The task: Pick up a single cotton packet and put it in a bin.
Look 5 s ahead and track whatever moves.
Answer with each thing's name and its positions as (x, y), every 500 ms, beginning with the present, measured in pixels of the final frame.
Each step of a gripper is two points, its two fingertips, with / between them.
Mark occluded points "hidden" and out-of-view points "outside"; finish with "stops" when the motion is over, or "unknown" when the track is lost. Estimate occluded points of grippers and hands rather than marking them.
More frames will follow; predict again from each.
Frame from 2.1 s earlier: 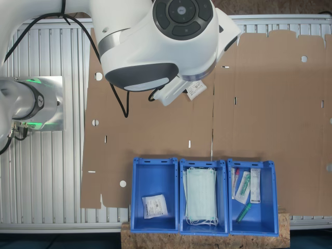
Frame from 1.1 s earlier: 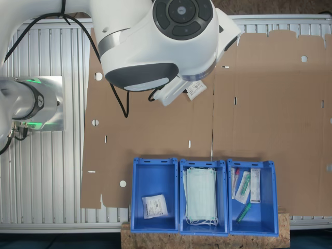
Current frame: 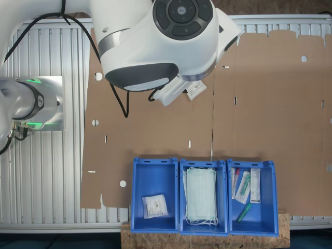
gripper: (211, 68)/(186, 90) (211, 68)/(186, 90) (211, 68)/(186, 90) (210, 68)/(185, 91) (202, 73)/(180, 93) (195, 74)/(176, 93) (194, 73)/(177, 91) (197, 74)/(181, 90) (199, 68)/(184, 84) (202, 64)/(187, 80) (201, 69)/(186, 84)

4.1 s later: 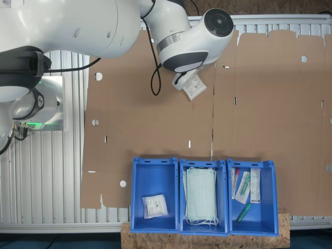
white cotton packet: (194, 87) (194, 87) (194, 88) (193, 94) stops
gripper: (200, 67)/(185, 83) (202, 64)/(187, 80) (200, 70)/(186, 85) (201, 78)/(186, 92) (203, 82)/(187, 96) (203, 85)/(187, 99) stops

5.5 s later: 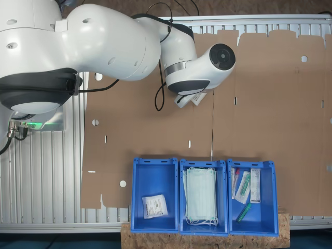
white cotton packet: (196, 94) (196, 94) (196, 94) (196, 94) (197, 94) (200, 92) (206, 94) (202, 113) (193, 139) (184, 170) (170, 187)
gripper: (202, 87)/(186, 100) (202, 87)/(186, 100) (198, 91)/(191, 96) (195, 92)/(193, 94) (195, 92)/(193, 94) (199, 90)/(197, 92) (206, 89)/(203, 91) (201, 108)/(198, 110) (192, 134)/(189, 136) (184, 168)/(180, 170) (173, 184)/(169, 186)

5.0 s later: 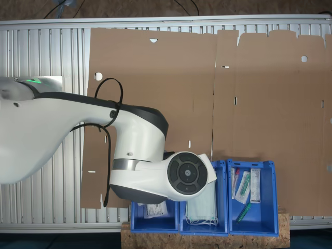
white cotton packet: (170, 187) (164, 191) (160, 194) (159, 195) (156, 199) (154, 206) stops
gripper: (173, 184)/(169, 186) (163, 188)/(159, 189) (161, 191)/(158, 193) (160, 192)/(156, 193) (161, 191)/(154, 194) (168, 187)/(147, 198) stops

